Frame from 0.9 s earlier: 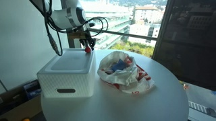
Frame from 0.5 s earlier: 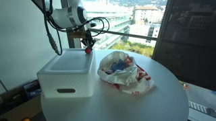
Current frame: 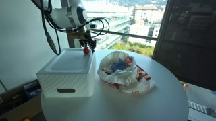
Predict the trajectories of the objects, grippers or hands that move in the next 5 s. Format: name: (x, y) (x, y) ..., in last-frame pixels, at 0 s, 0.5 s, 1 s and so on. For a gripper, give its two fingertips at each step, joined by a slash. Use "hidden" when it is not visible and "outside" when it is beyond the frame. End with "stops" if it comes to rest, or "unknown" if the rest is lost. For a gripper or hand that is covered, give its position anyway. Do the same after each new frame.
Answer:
red ball: (86, 51) (86, 51) (85, 51) (92, 50) (106, 54) (114, 62) (117, 66) (121, 67) hidden hidden hidden
gripper: (93, 52)/(88, 51) (91, 53)/(82, 52) (88, 53)/(83, 53) (95, 51)/(90, 51) (111, 56)/(106, 55) (118, 65)/(113, 63) (121, 65)/(113, 62) (113, 57)/(105, 53) (108, 58)/(101, 53) (111, 62)/(104, 57) (109, 64)/(104, 61)

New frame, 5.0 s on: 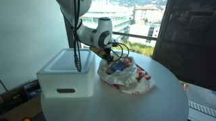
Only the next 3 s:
white and red plastic bag: (125, 73) (125, 73) (123, 73) (121, 70) (119, 71) (118, 71) (117, 71)
gripper: (109, 64)/(104, 61) (108, 64)/(108, 63) (104, 60)/(104, 60) (101, 49)/(101, 49) (103, 60)/(103, 59) (104, 54)/(99, 50) (106, 55)/(98, 49)

